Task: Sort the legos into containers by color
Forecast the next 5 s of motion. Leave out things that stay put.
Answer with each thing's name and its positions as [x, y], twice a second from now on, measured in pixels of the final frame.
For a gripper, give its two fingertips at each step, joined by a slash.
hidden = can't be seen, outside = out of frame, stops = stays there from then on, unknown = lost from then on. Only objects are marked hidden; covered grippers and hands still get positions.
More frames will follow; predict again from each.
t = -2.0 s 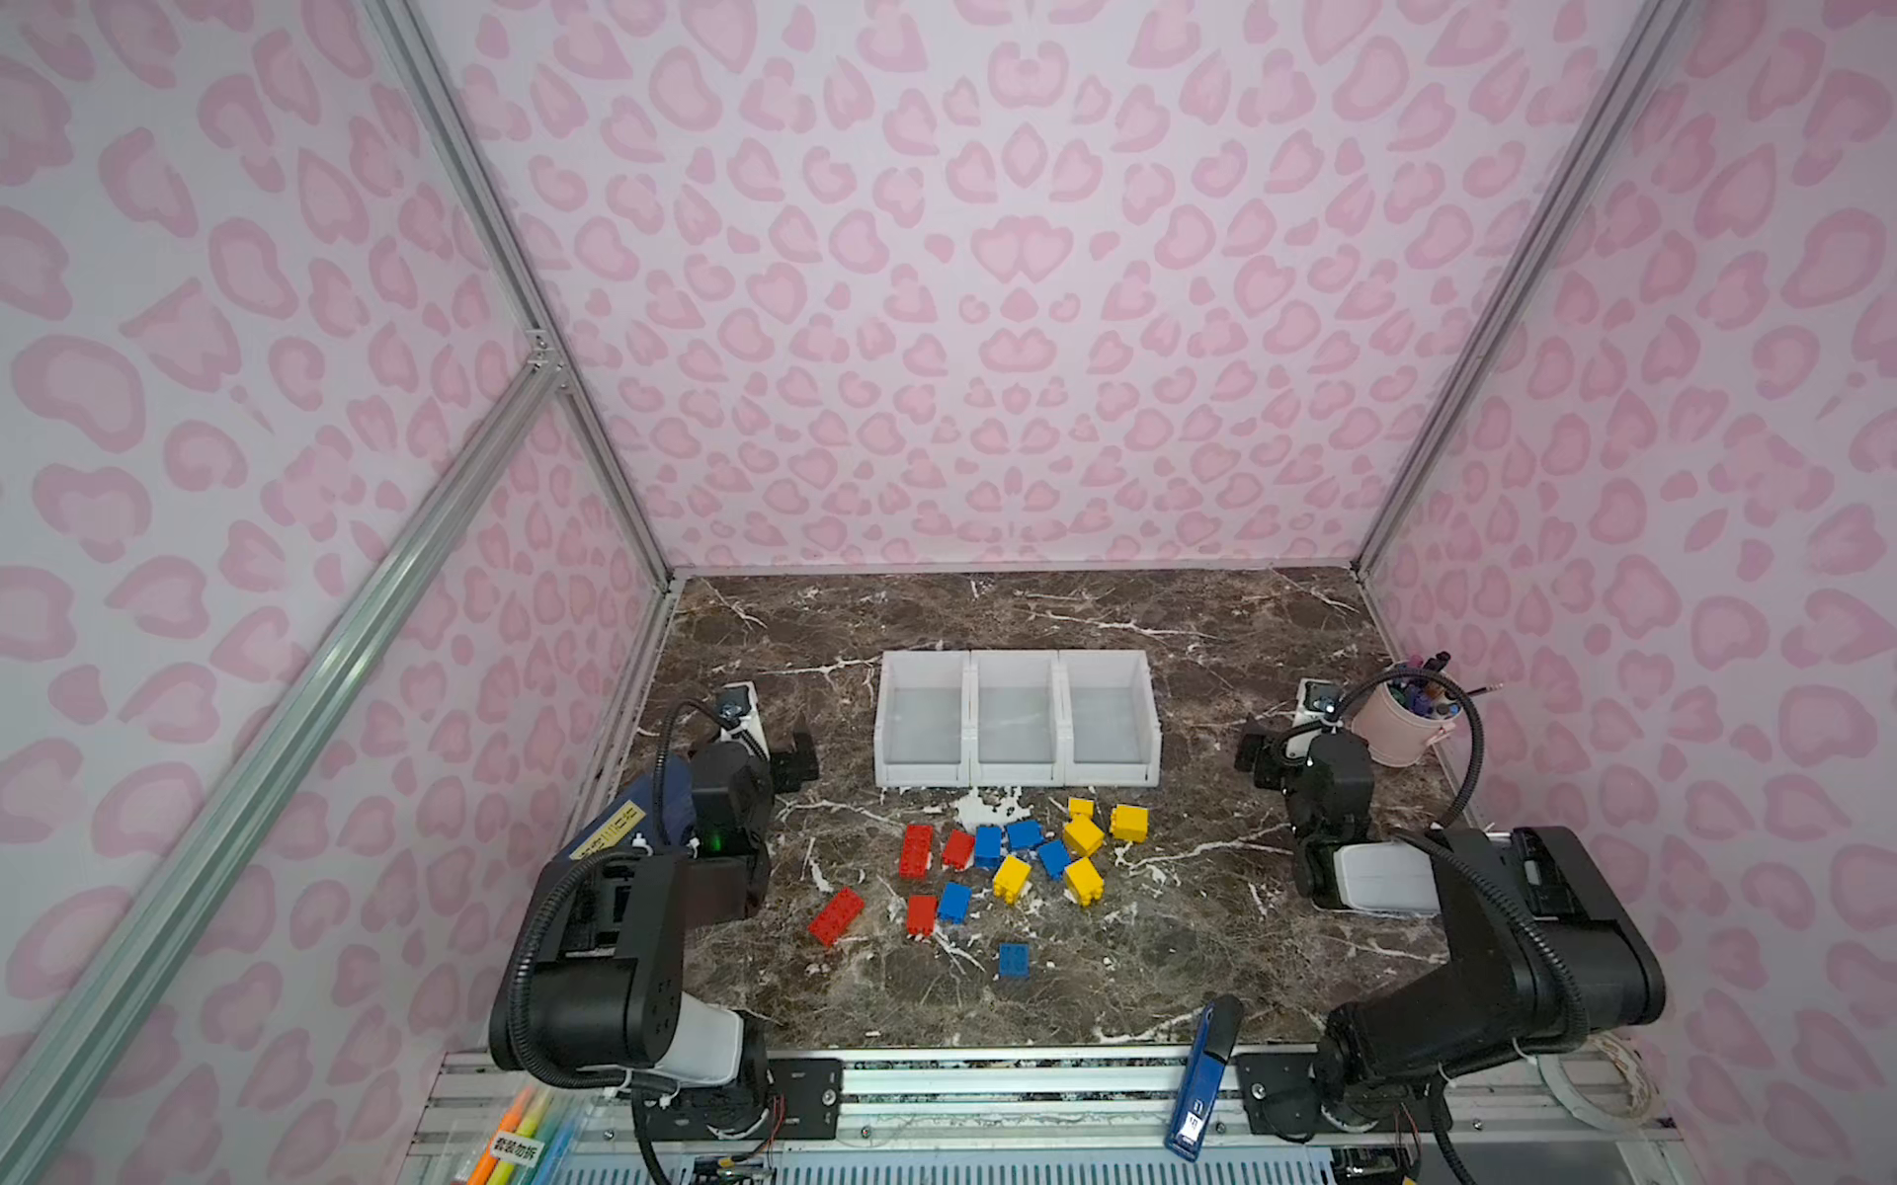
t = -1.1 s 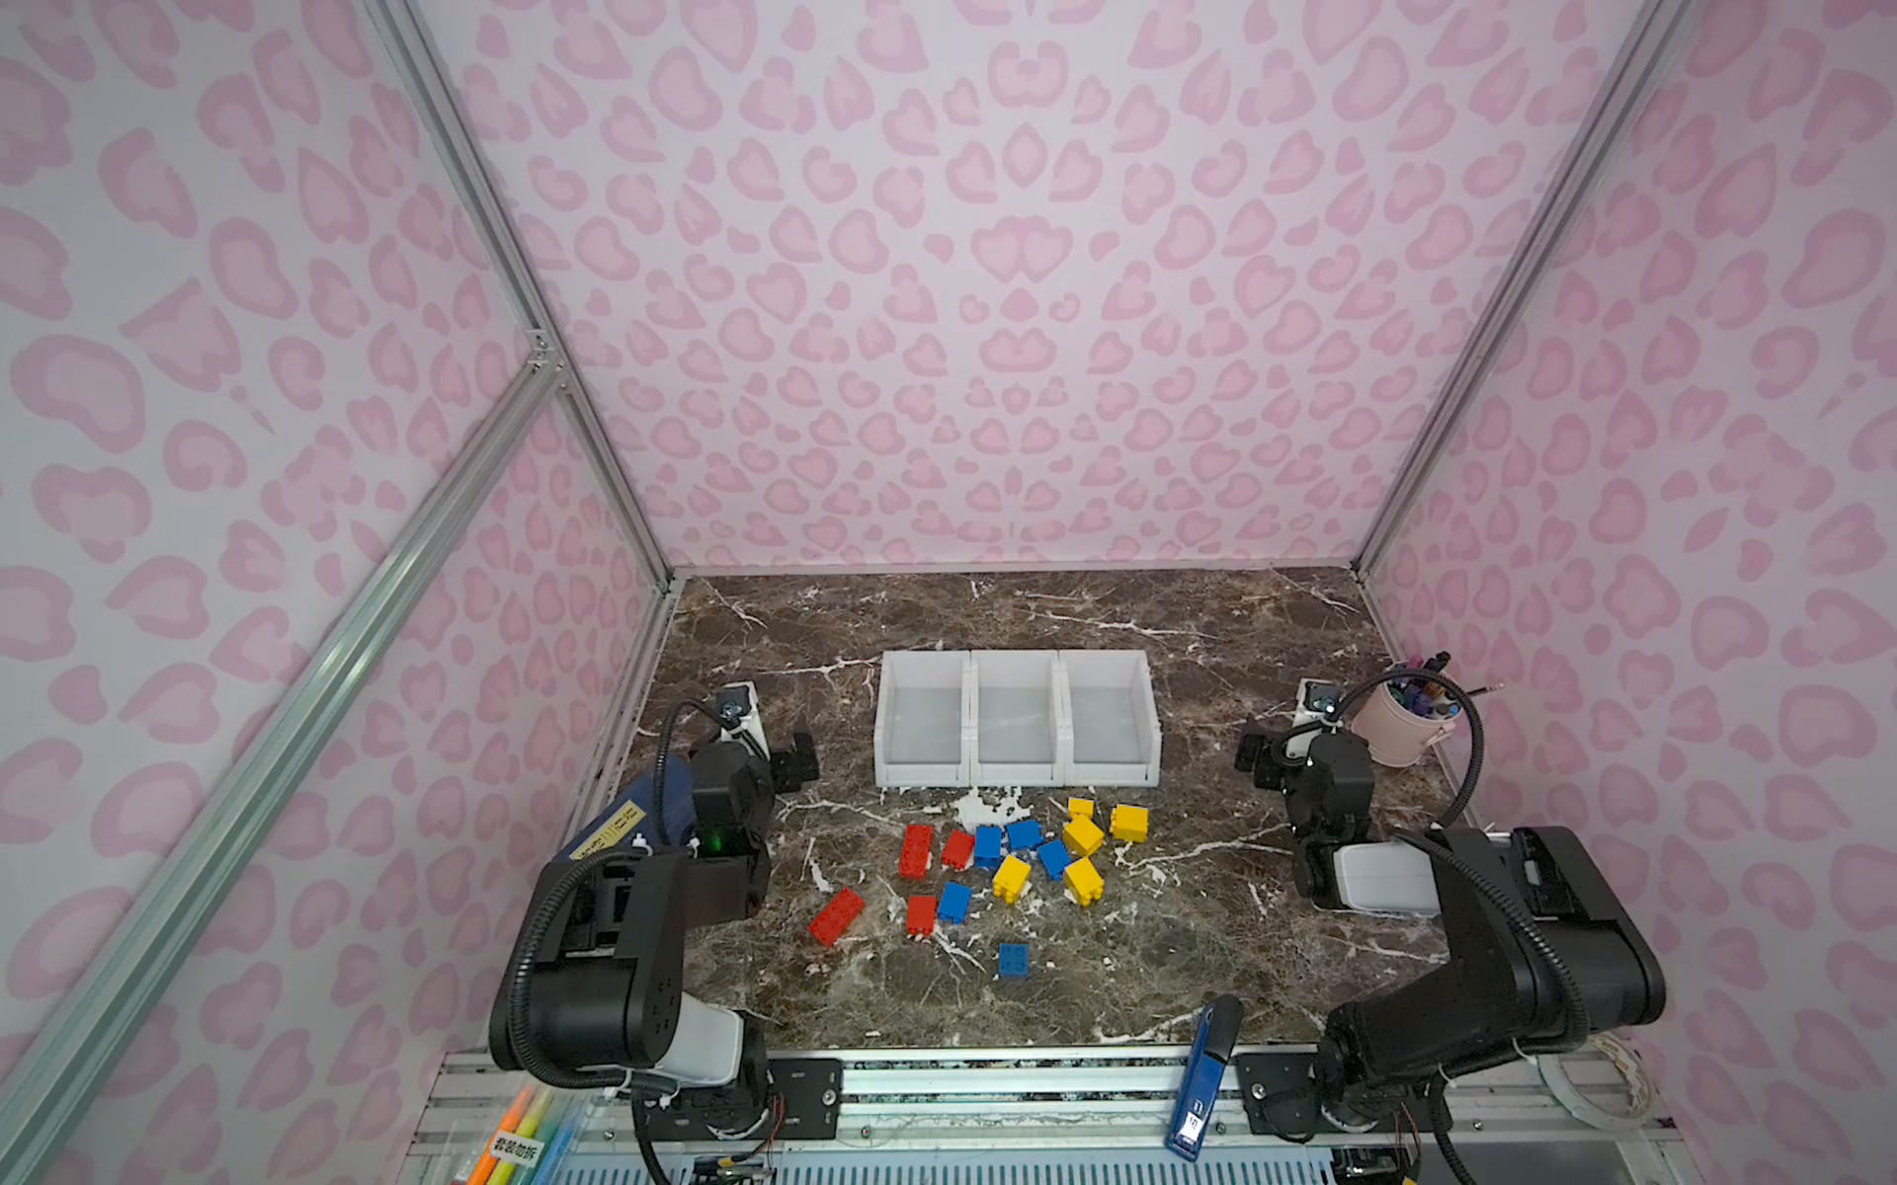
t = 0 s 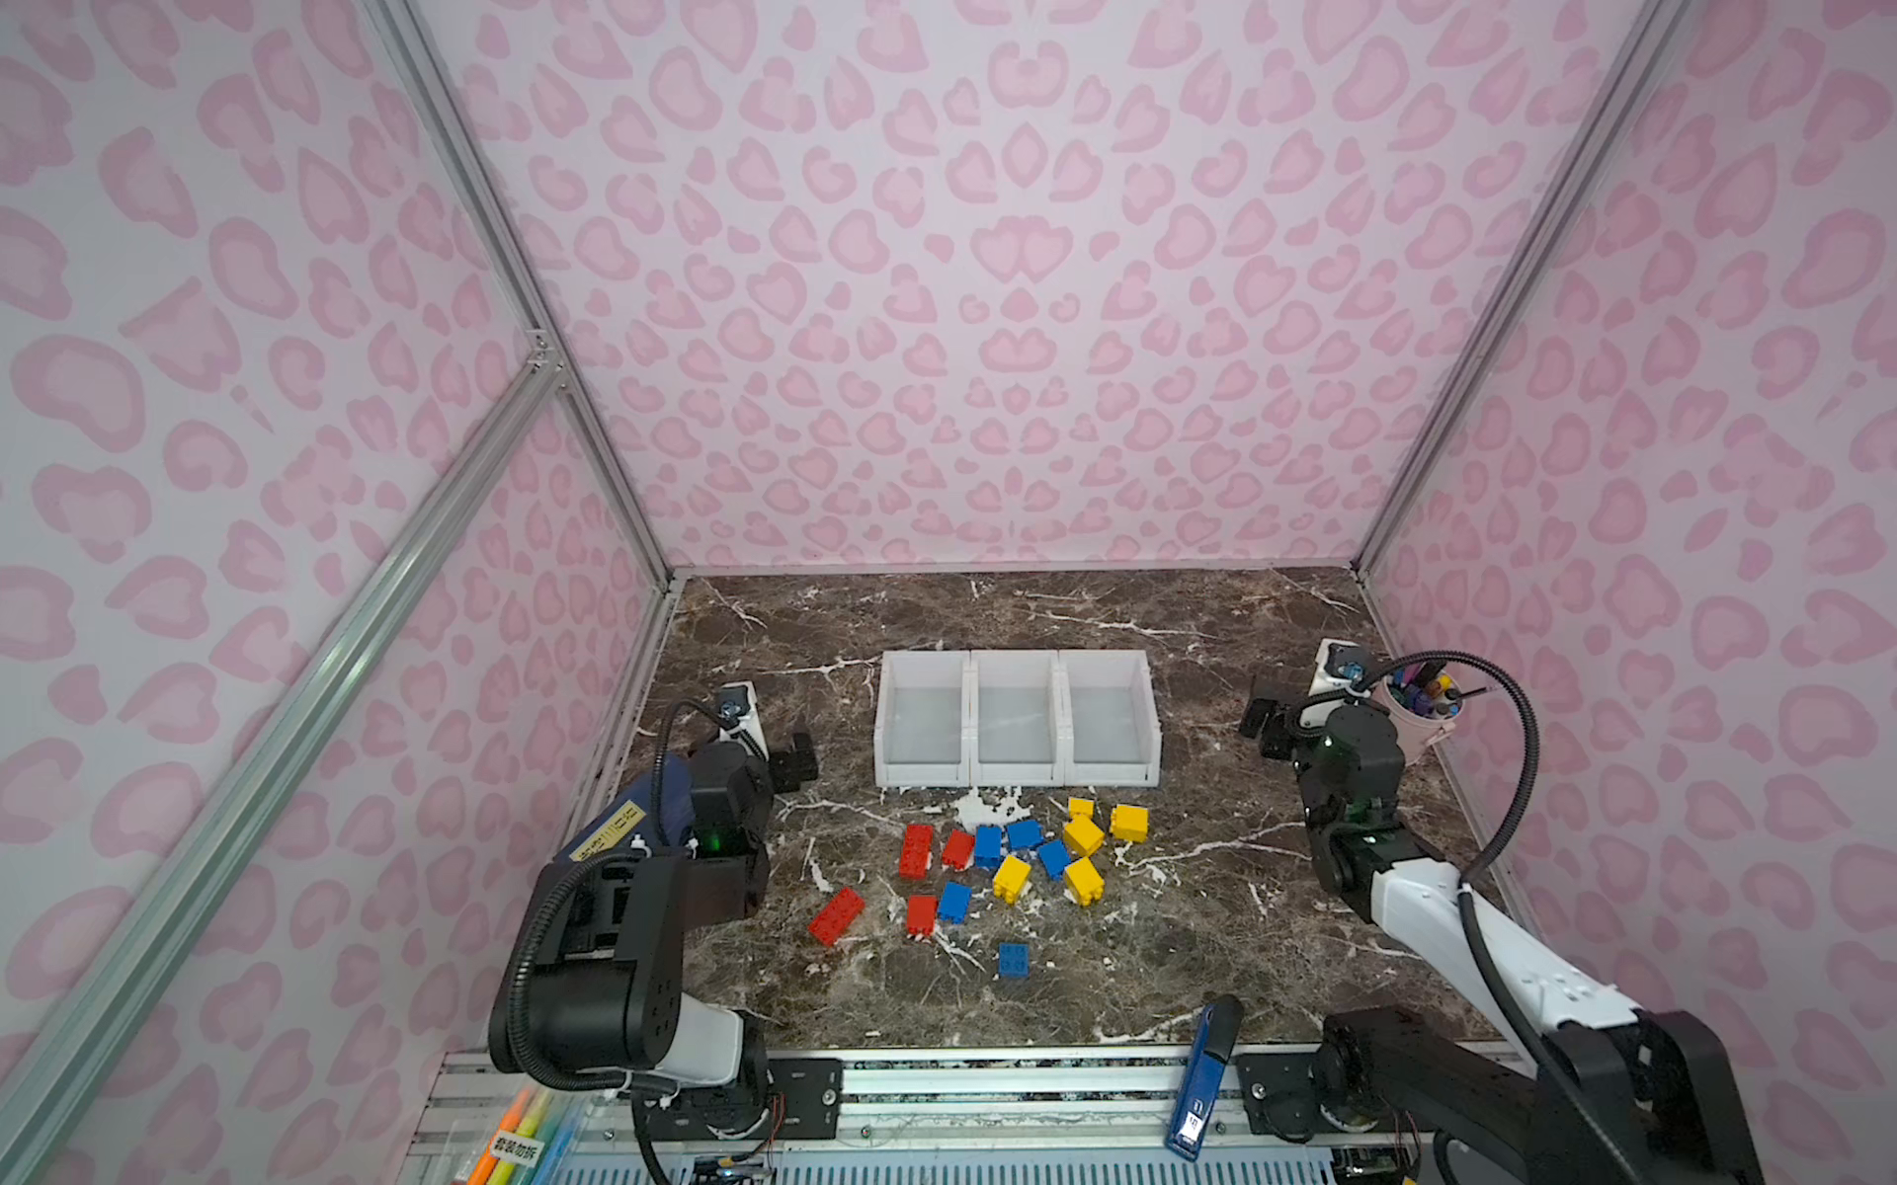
yellow lego brick: [1129, 821] [1129, 821] [1129, 821] [1129, 821] hidden hidden hidden hidden hidden [1103, 732] [1103, 729]
robot's left gripper: [731, 721]/[800, 715] [739, 660]/[812, 651] [813, 711]/[884, 709] [834, 742]/[905, 741] [839, 747]/[910, 747] [842, 751]/[912, 751] [837, 757]/[908, 754] [836, 760]/[906, 755] [832, 775]/[902, 768] [833, 782]/[902, 772] [837, 791]/[908, 782]
robot's right gripper: [1255, 677]/[1336, 688] [1186, 743]/[1263, 751] [1127, 783]/[1194, 787] [1108, 803]/[1166, 806] [1111, 817]/[1158, 820] [1121, 825]/[1156, 827] [1125, 823]/[1158, 825] [1111, 720]/[1145, 721] [1090, 718]/[1120, 718] [1078, 721]/[1118, 721] [1090, 700]/[1132, 700]

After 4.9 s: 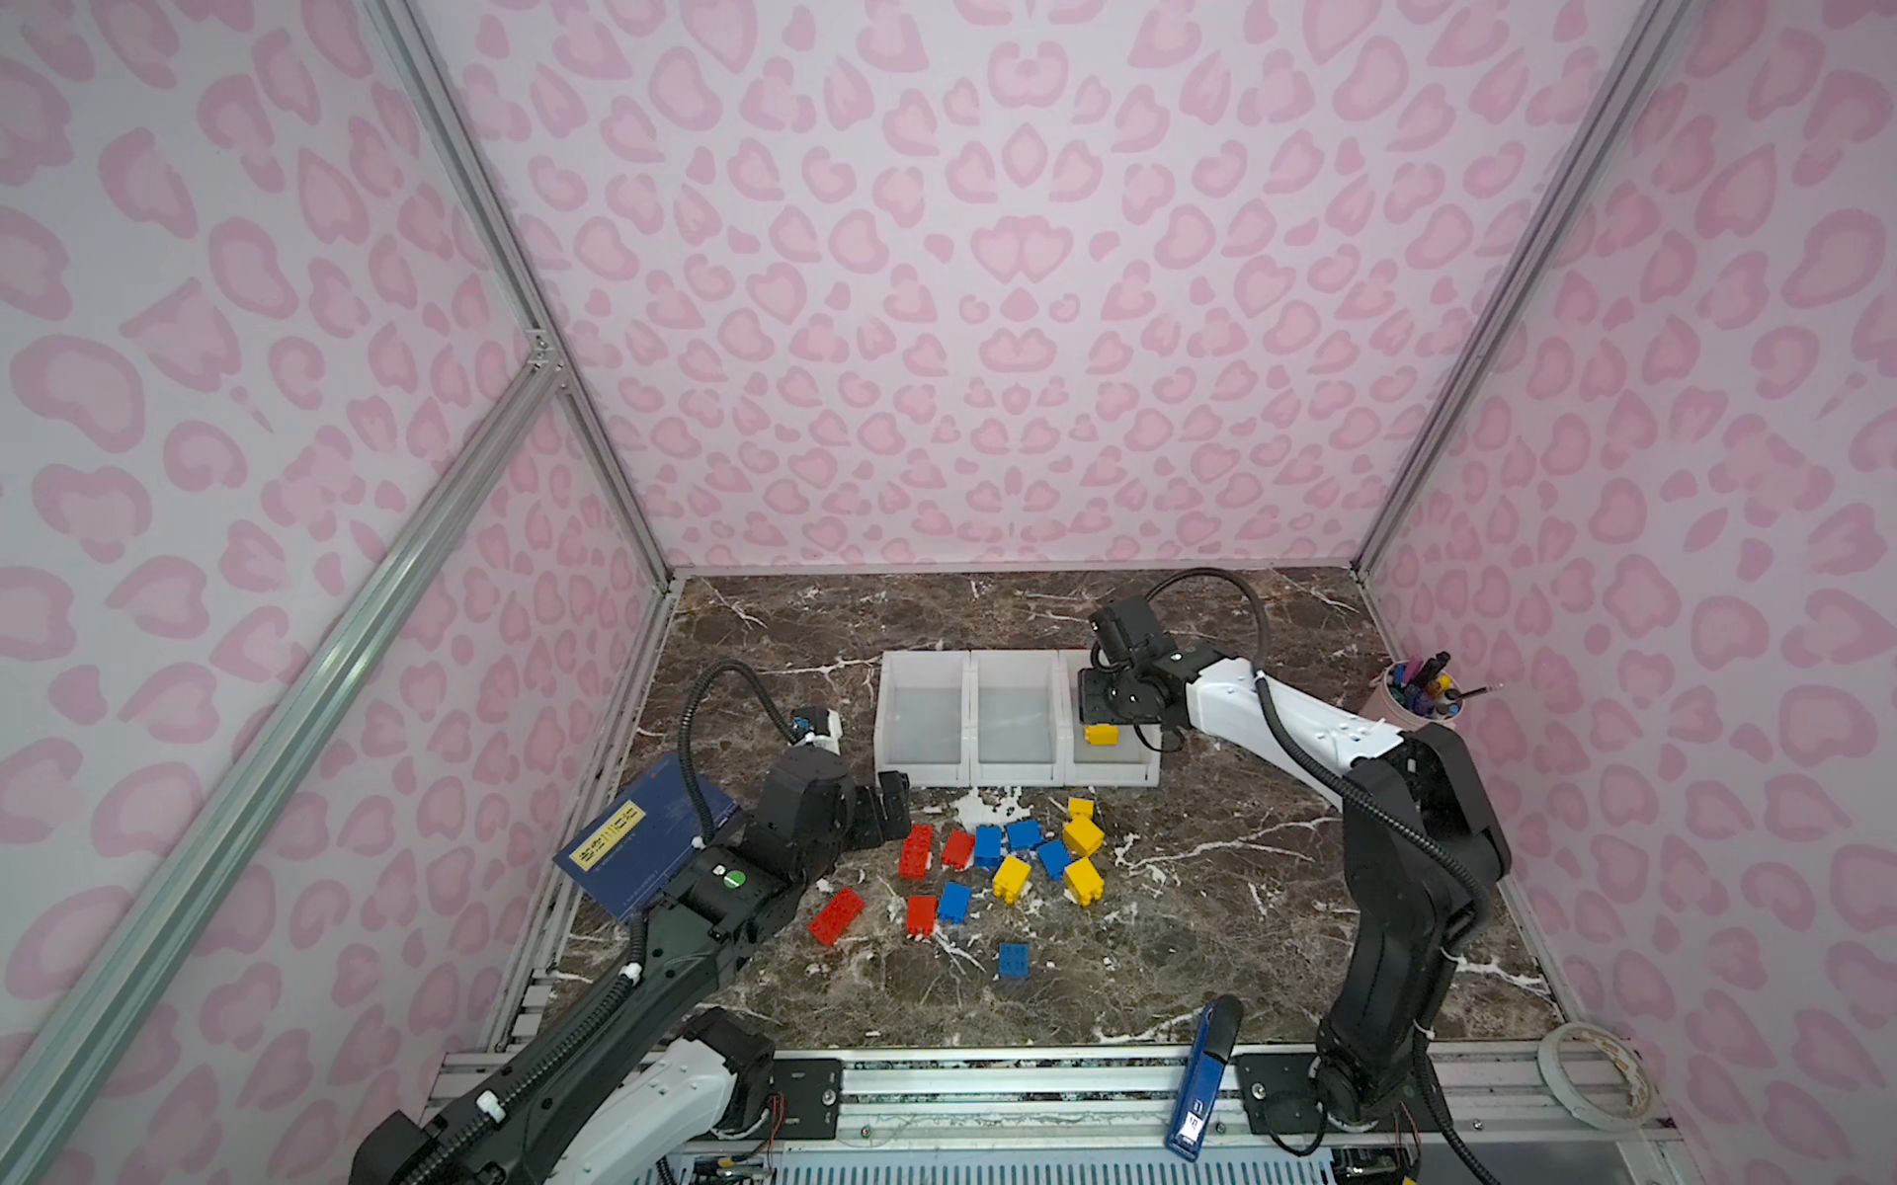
blue lego brick: [987, 844] [987, 844] hidden hidden hidden hidden hidden [1029, 750] stops
robot's left gripper: [833, 787]/[904, 778] [875, 800]/[940, 800] [955, 811]/[1009, 818] [979, 827]/[1017, 834] [980, 832]/[1007, 837] [998, 802]/[1020, 806] [1027, 700]/[1048, 704] [1021, 716]/[1054, 723] [995, 712]/[1033, 719] [915, 766]/[958, 769] [879, 821]/[922, 822]
robot's right gripper: [1082, 701]/[1124, 701] [1118, 726]/[1163, 726] [1151, 769]/[1198, 772] [1156, 779]/[1203, 783] [1160, 789]/[1206, 793] [1162, 786]/[1208, 792] [1174, 787]/[1219, 793] [1180, 795]/[1226, 801] [1178, 798]/[1224, 804] [1163, 800]/[1207, 805] [1148, 806]/[1192, 809]

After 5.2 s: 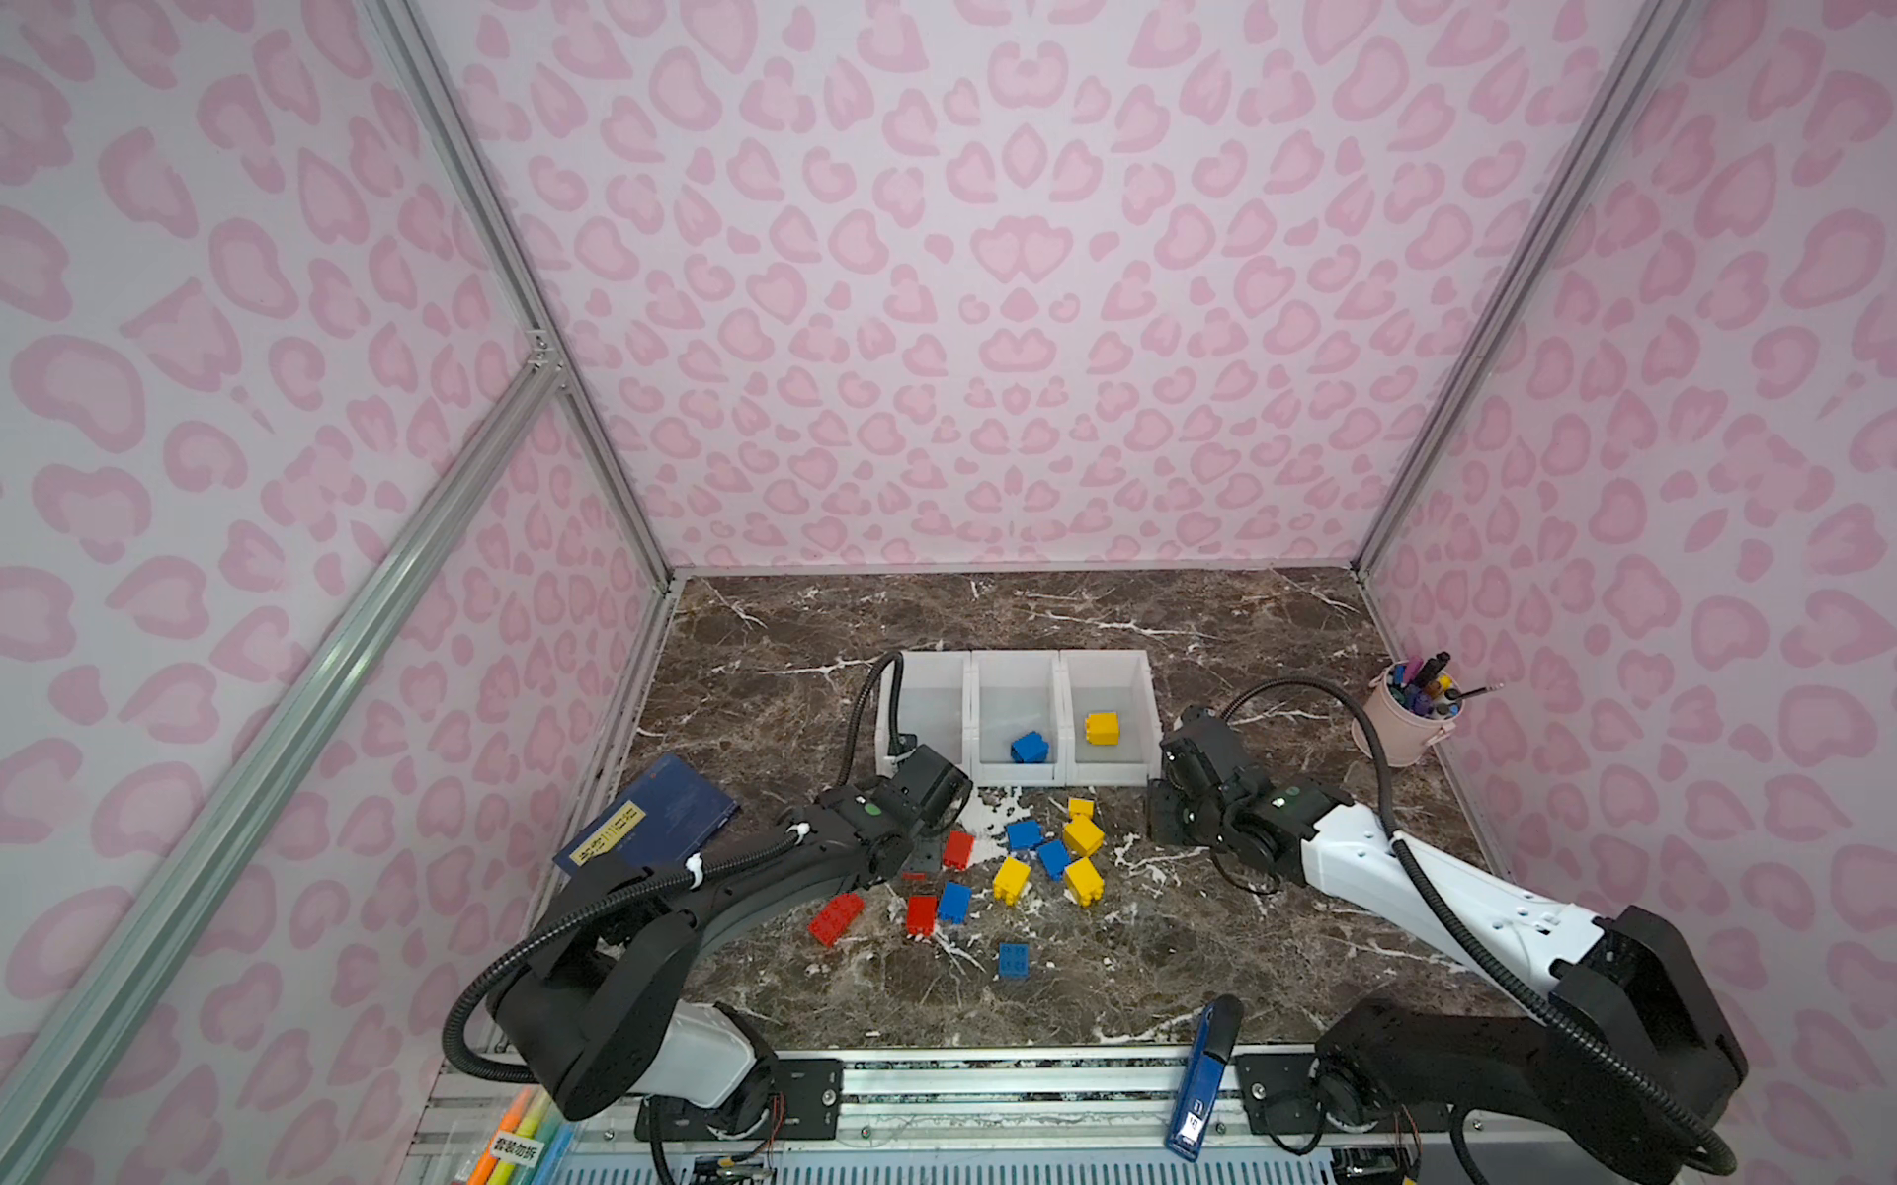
robot's left gripper: [886, 830]/[929, 832] [902, 842]/[936, 844] [916, 829]/[940, 831] [918, 737]/[942, 739] [920, 724]/[942, 725] [918, 722]/[950, 723] [910, 720]/[944, 721] [876, 748]/[913, 746] [856, 783]/[894, 776] stops
robot's right gripper: [1146, 807]/[1190, 810] [1145, 808]/[1189, 811] [1145, 808]/[1189, 811] [1147, 806]/[1191, 810] [1158, 808]/[1202, 813] [1161, 812]/[1206, 817] [1154, 814]/[1199, 816] [1087, 856]/[1131, 847] [1065, 869]/[1106, 859] [1067, 880]/[1095, 872] [1071, 851]/[1096, 844]

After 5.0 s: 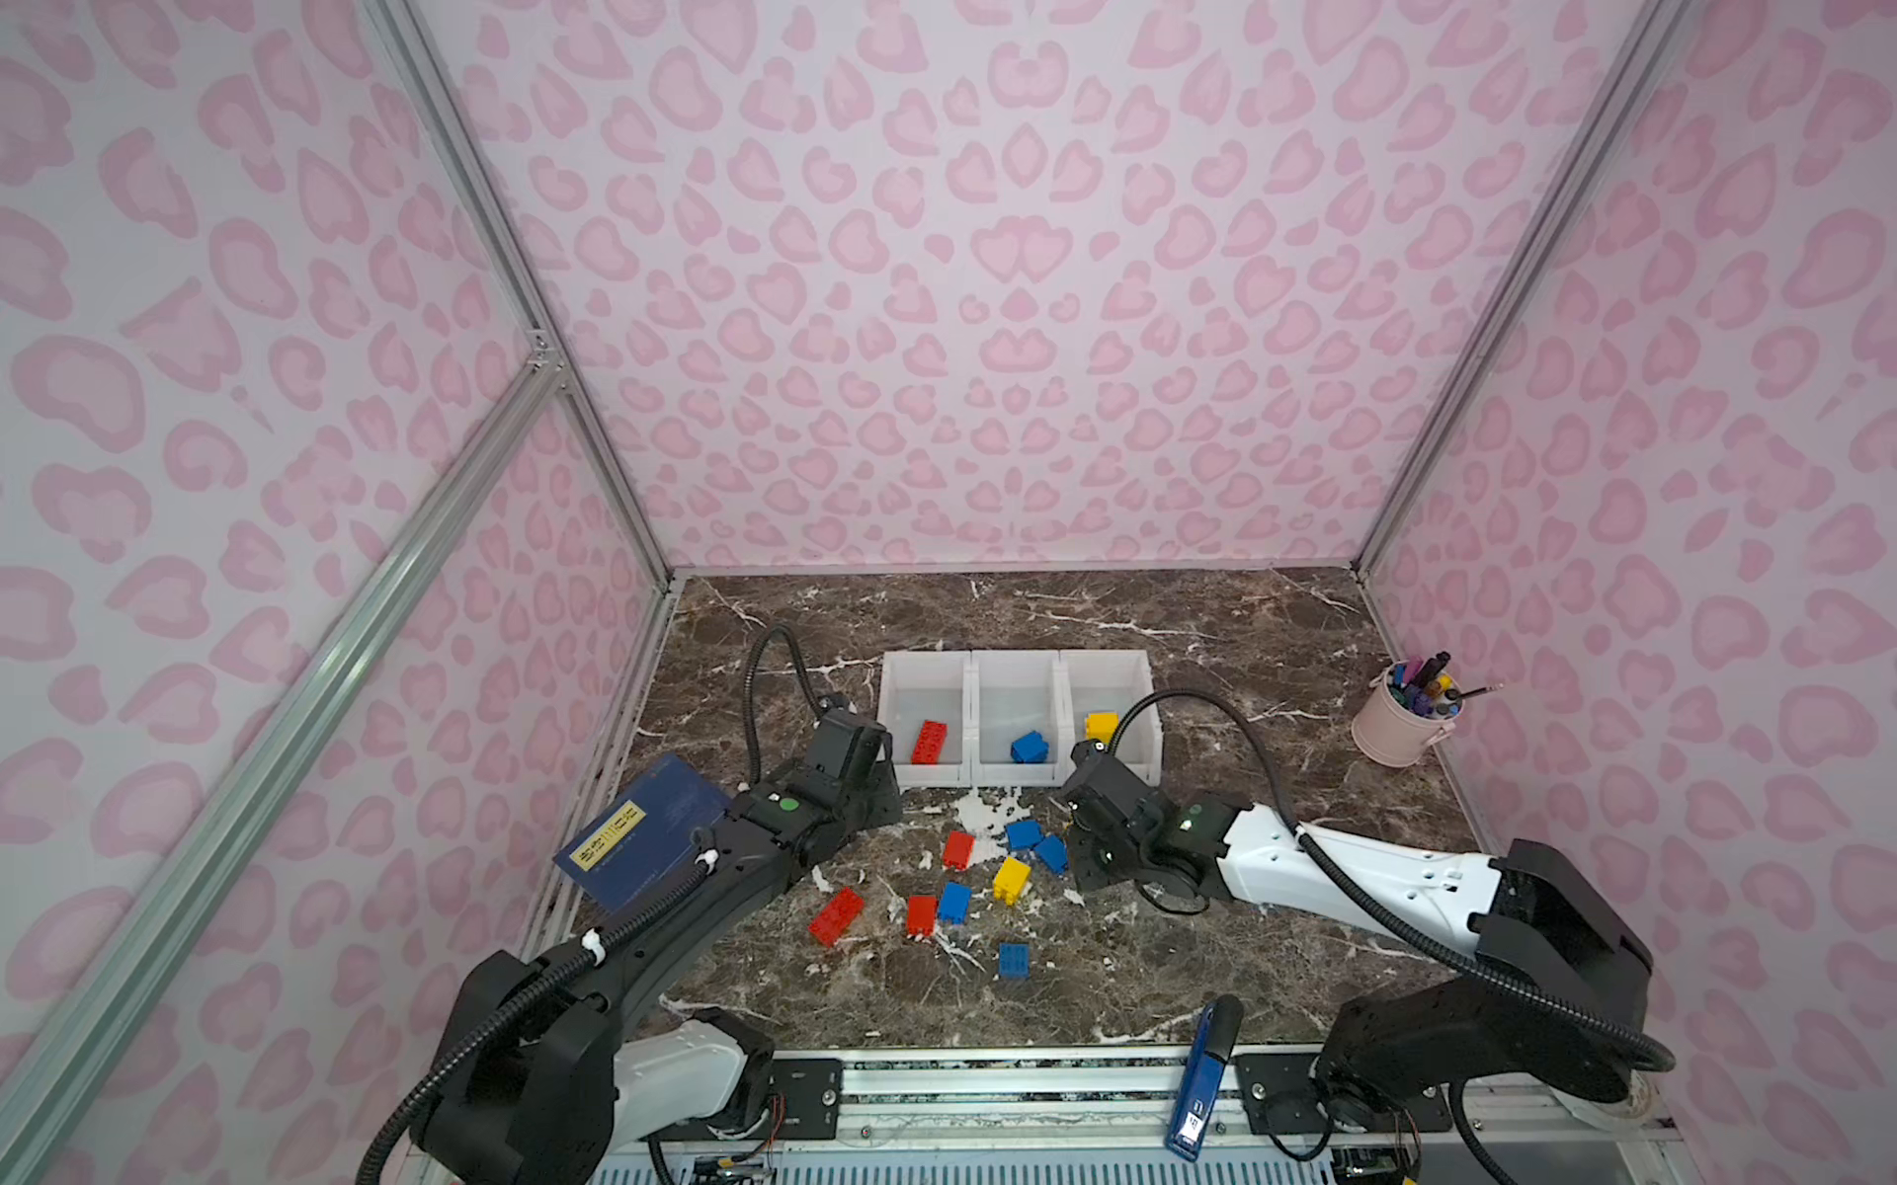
robot's left gripper: [854, 786]/[892, 778] [852, 783]/[890, 776] [850, 792]/[888, 785] [850, 797]/[889, 789] [851, 798]/[889, 790] [888, 824]/[928, 821] [932, 870]/[970, 877] [948, 887]/[978, 896] [957, 883]/[980, 890] [998, 778]/[1021, 786] [1013, 689]/[1035, 695]
robot's right gripper: [1071, 851]/[1096, 844] [1112, 740]/[1137, 737] [1101, 720]/[1124, 718] [1094, 732]/[1130, 728] [1094, 715]/[1133, 711] [1105, 728]/[1146, 725] [1135, 746]/[1178, 744] [1139, 747]/[1182, 746] [1143, 751]/[1186, 750] [1154, 753]/[1197, 753] [1164, 764]/[1207, 764]

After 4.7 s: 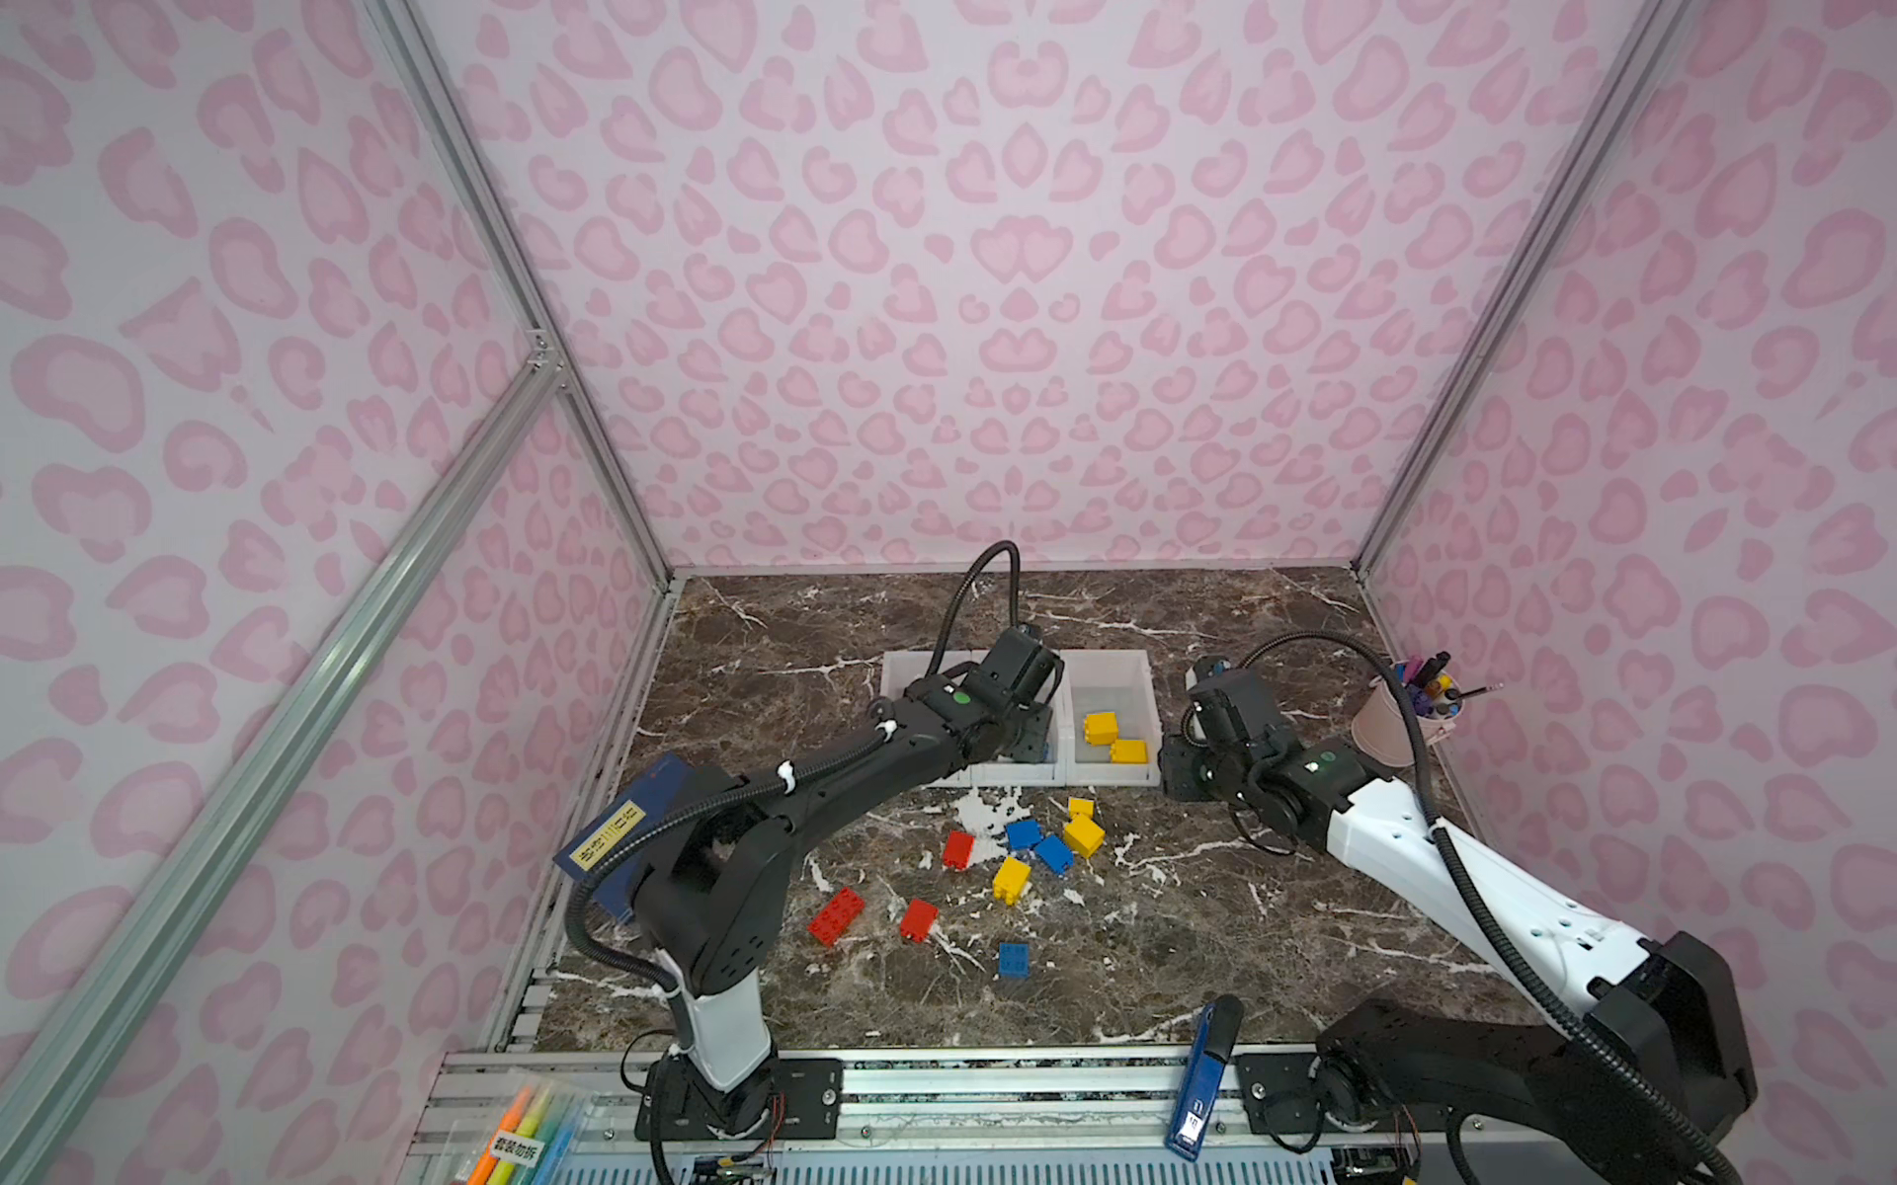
yellow lego brick: [1082, 835] [1082, 835] [1082, 835] [1082, 835] hidden hidden hidden hidden hidden [1120, 708] [1120, 706]
robot's left gripper: [1009, 716]/[1033, 723] [1016, 689]/[1039, 695] [1010, 687]/[1040, 695] [964, 716]/[997, 722] [892, 769]/[928, 769] [875, 794]/[912, 791] [880, 797]/[916, 794] [887, 792]/[924, 790] [887, 796]/[923, 794] stops
robot's right gripper: [1160, 759]/[1202, 759] [1164, 765]/[1207, 765] [1161, 769]/[1204, 769] [1129, 806]/[1172, 800] [1075, 825]/[1115, 812] [1063, 839]/[1098, 826] [1068, 835]/[1092, 827] [1076, 798]/[1100, 790] [1112, 712]/[1136, 708] [1110, 682]/[1136, 677] [1107, 671]/[1144, 665]

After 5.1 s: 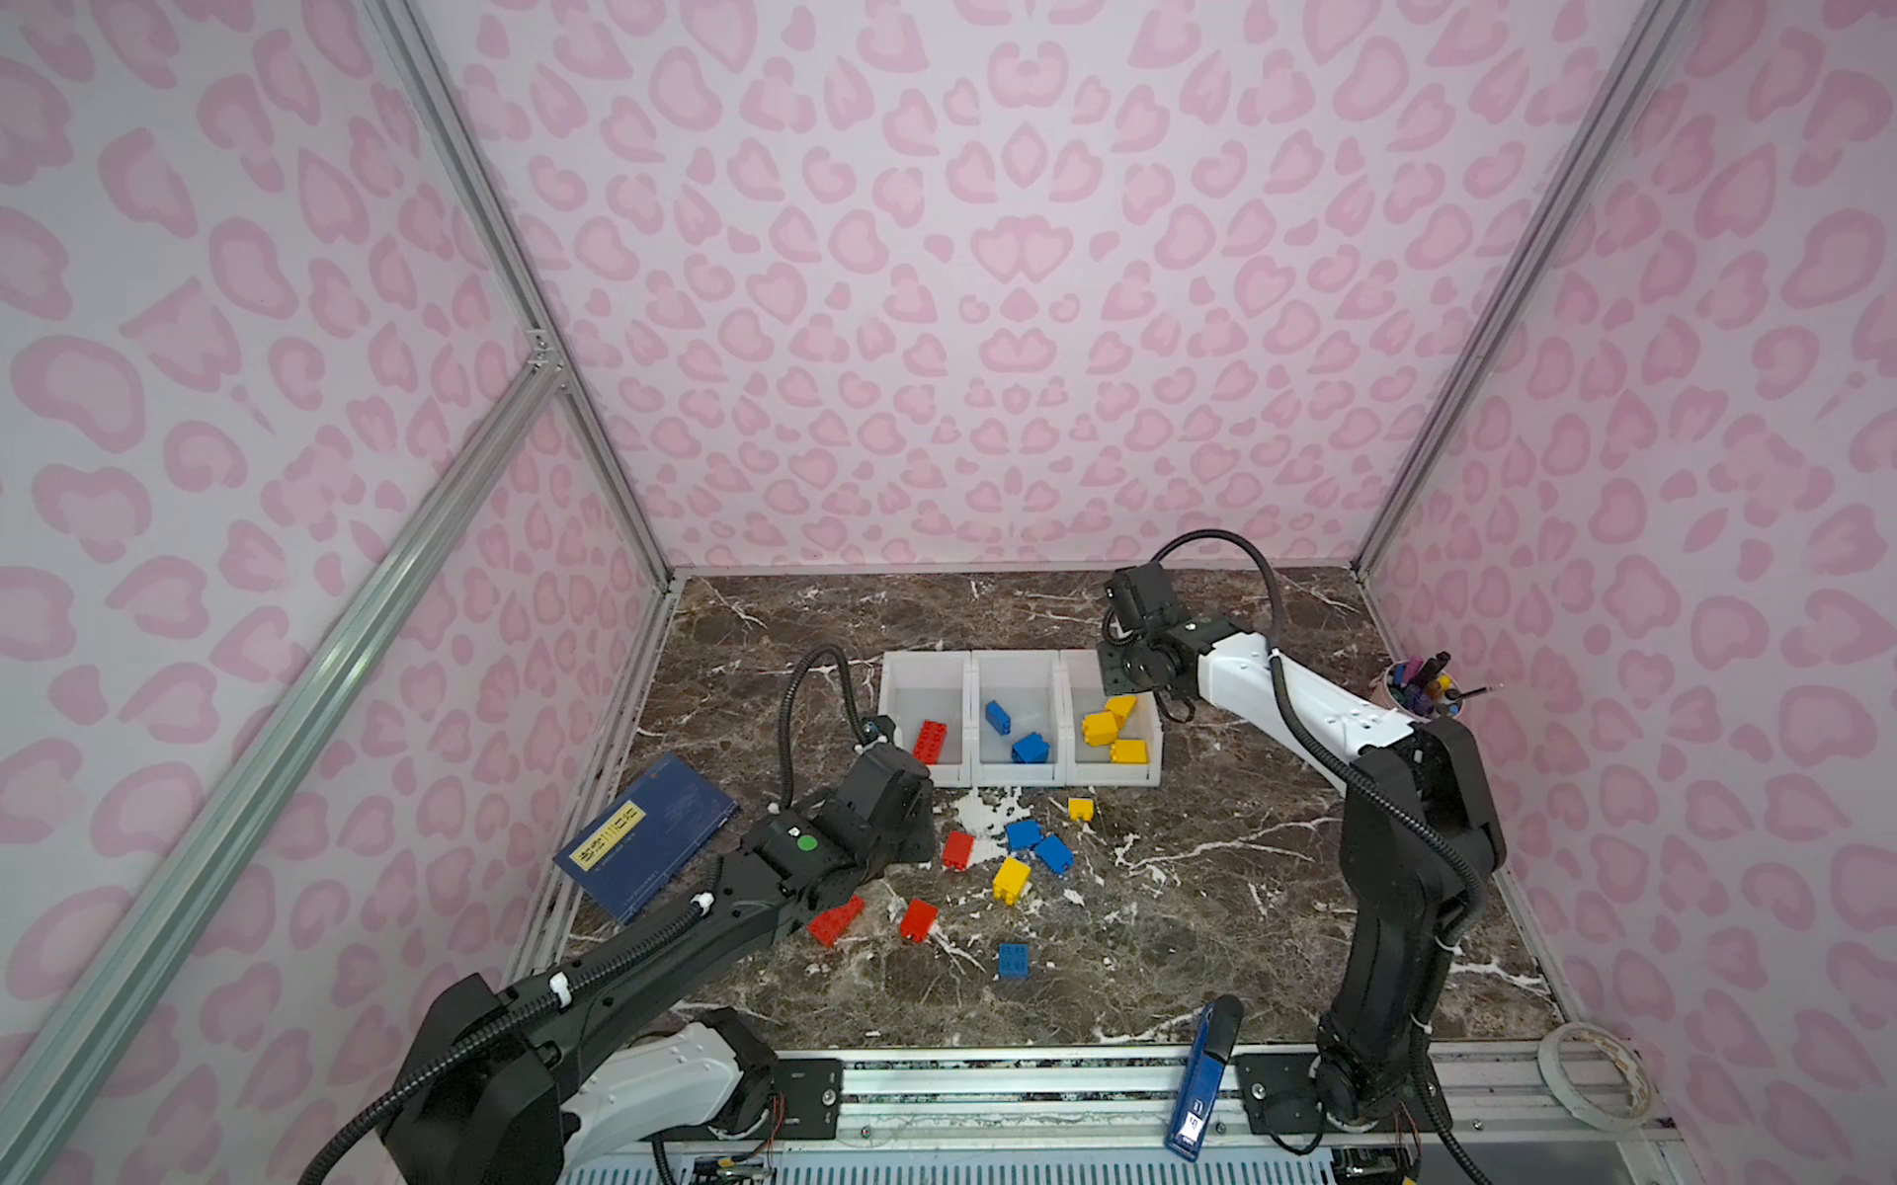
small red lego brick: [957, 850] [957, 850] hidden hidden hidden hidden hidden hidden hidden hidden [913, 723]
robot's left gripper: [895, 809]/[932, 808] [902, 818]/[940, 820] [922, 837]/[959, 842] [943, 839]/[979, 847] [949, 838]/[984, 847] [951, 842]/[981, 851] [959, 841]/[979, 847] [964, 804]/[985, 810] [919, 720]/[941, 722] [917, 702]/[938, 703] [913, 690]/[942, 691]
robot's right gripper: [1108, 669]/[1145, 664] [1115, 686]/[1154, 680] [1134, 735]/[1174, 729] [1158, 792]/[1199, 791] [1160, 800]/[1201, 800] [1155, 794]/[1194, 795] [1154, 794]/[1192, 795] [1158, 793]/[1195, 794] [1162, 796]/[1199, 798] stops

